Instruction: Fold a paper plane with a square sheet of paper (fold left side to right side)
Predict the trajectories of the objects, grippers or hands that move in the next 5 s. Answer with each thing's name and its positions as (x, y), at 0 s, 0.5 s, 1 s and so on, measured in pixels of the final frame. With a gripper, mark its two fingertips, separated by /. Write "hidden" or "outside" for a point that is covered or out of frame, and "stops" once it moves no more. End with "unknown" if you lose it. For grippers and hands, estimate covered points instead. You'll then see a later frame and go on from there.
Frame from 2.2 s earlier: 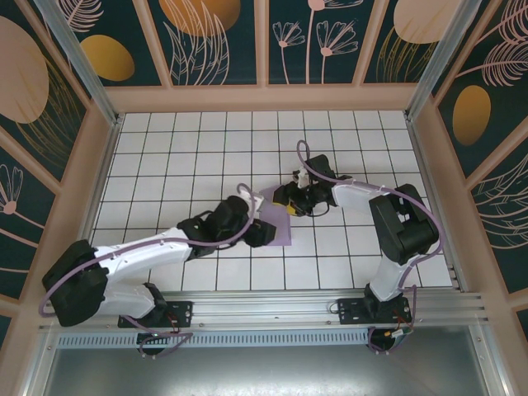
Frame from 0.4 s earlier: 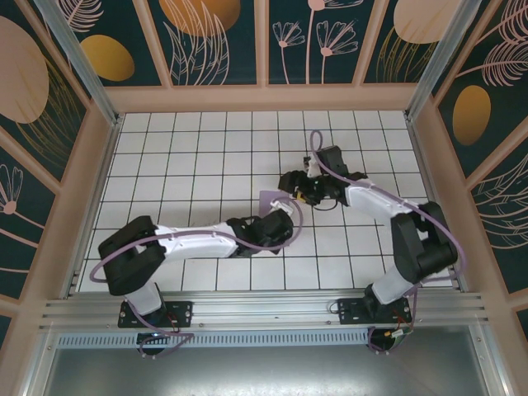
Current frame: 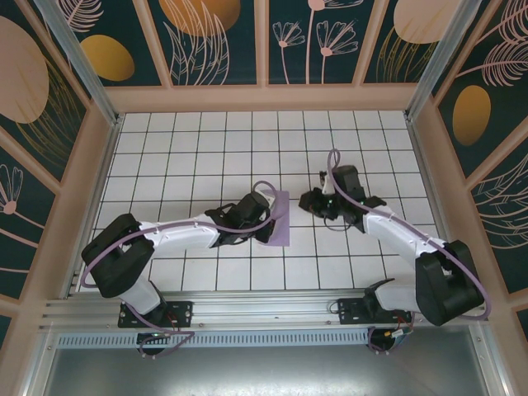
robot's left gripper: (271, 226)/(272, 226) (268, 228)/(269, 228) (264, 228)/(264, 228) (263, 223)/(264, 223) stops
robot's right gripper: (299, 202)/(302, 204) (286, 240)/(286, 240) (286, 241)/(287, 241) (286, 241)/(287, 241) (287, 241)/(287, 241) (286, 241)/(287, 241) (286, 241)/(287, 241) (286, 241)/(286, 241) (286, 227)/(286, 227) (275, 215)/(275, 215) (274, 219)/(274, 219)

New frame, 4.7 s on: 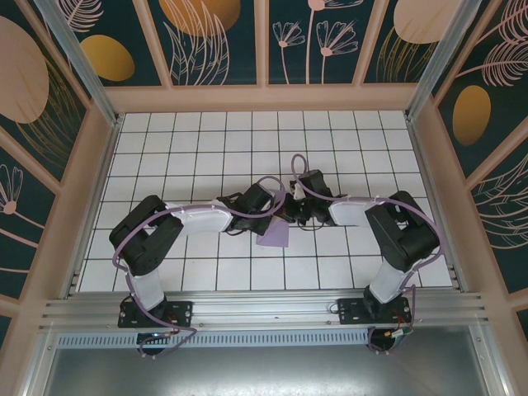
robot's left gripper: (262, 222)/(262, 222) (262, 222)/(262, 222) (261, 220)/(262, 220) (261, 221)/(265, 222) (266, 236)/(268, 236) (264, 238)/(265, 238) (259, 240)/(260, 240) (249, 240)/(249, 240) (260, 235)/(261, 235) stops
robot's right gripper: (273, 213)/(273, 213) (276, 220)/(276, 220) (277, 220)/(277, 220) (277, 220)/(277, 220) (276, 220)/(276, 220) (276, 220)/(276, 220) (276, 221)/(276, 221) (276, 221)/(276, 221) (276, 221)/(276, 221) (277, 218)/(277, 218) (268, 231)/(269, 231)

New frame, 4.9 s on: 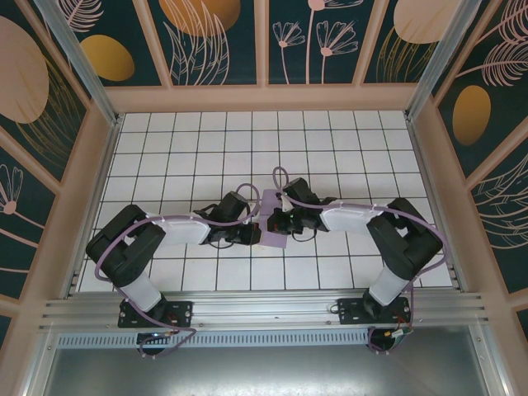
robot's left gripper: (259, 237)/(259, 237) (259, 237)/(259, 237) (258, 237)/(259, 237) (258, 236)/(259, 237) (258, 235)/(259, 235) (257, 235)/(258, 235) (249, 240)/(249, 240) (251, 209)/(262, 210) (265, 213)/(267, 213) (262, 207)/(262, 207) (261, 206)/(261, 206)
robot's right gripper: (268, 228)/(269, 228) (266, 233)/(266, 233) (267, 233)/(267, 233) (275, 226)/(275, 226) (281, 222)/(281, 222) (288, 218)/(289, 218) (289, 216)/(290, 217) (294, 195)/(312, 200) (296, 201)/(315, 206) (290, 204)/(306, 210) (274, 210)/(285, 216)

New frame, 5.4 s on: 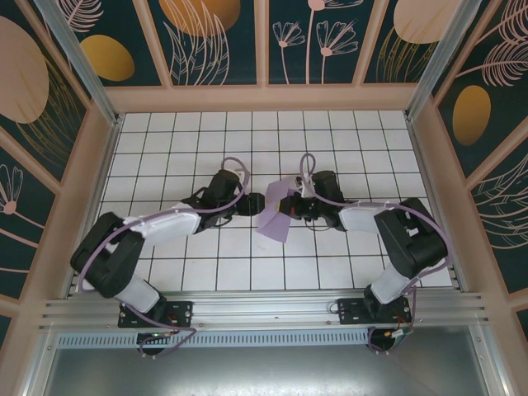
purple paper sheet: (277, 209) (284, 158) (267, 148) (266, 148) (263, 171) (248, 206) (260, 214) (266, 212) stops
robot's left gripper: (247, 200)/(262, 201) (238, 169)/(255, 171) (263, 160)/(268, 165) (264, 161)/(264, 161) (261, 182)/(262, 182) (246, 214)/(247, 214) (259, 217)/(268, 220) (266, 195)/(285, 195) (232, 204)/(248, 199) (239, 210)/(253, 206) (244, 218)/(256, 213)
robot's right gripper: (277, 207)/(277, 207) (288, 165)/(288, 165) (276, 161)/(276, 161) (281, 161)/(283, 155) (330, 170)/(359, 177) (349, 181)/(379, 191) (349, 182)/(380, 192) (325, 186)/(348, 192) (282, 191)/(288, 192) (276, 194)/(280, 195) (278, 196)/(281, 196)

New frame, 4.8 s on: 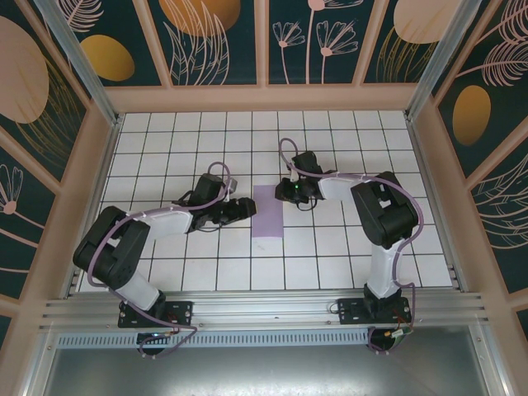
robot's left gripper: (242, 215)/(255, 210) (249, 218)/(259, 214) (252, 218)/(264, 214) (252, 219)/(264, 214) (257, 216)/(265, 212) (259, 215)/(263, 213) (259, 215)/(264, 213) (259, 215)/(264, 213) (260, 214)/(264, 212) (247, 203)/(254, 200) (260, 192)/(264, 192)
robot's right gripper: (277, 195)/(281, 196) (278, 196)/(281, 196) (278, 196)/(281, 196) (278, 196)/(281, 196) (278, 196)/(281, 196) (276, 195)/(281, 196) (275, 187)/(287, 187) (262, 234)/(280, 221) (263, 230)/(270, 224) (261, 228)/(261, 228) (261, 227)/(261, 227)

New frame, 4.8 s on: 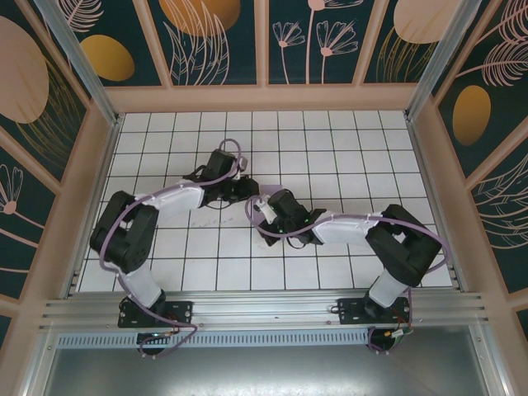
robot's left gripper: (254, 193)/(258, 192) (266, 197)/(270, 197) (268, 196)/(271, 196) (269, 196)/(272, 196) (269, 196)/(272, 196) (269, 196)/(272, 196) (262, 186)/(270, 185) (259, 197)/(262, 196) (267, 207)/(270, 207) (263, 213)/(266, 213) (263, 214)/(265, 213)
robot's right gripper: (260, 228)/(260, 228) (262, 227)/(262, 227) (271, 219)/(271, 219) (279, 214)/(279, 214) (279, 213)/(279, 213) (279, 214)/(279, 214) (279, 214)/(279, 214) (278, 215)/(279, 215) (278, 215)/(278, 215) (278, 215)/(278, 215) (276, 208)/(283, 206)

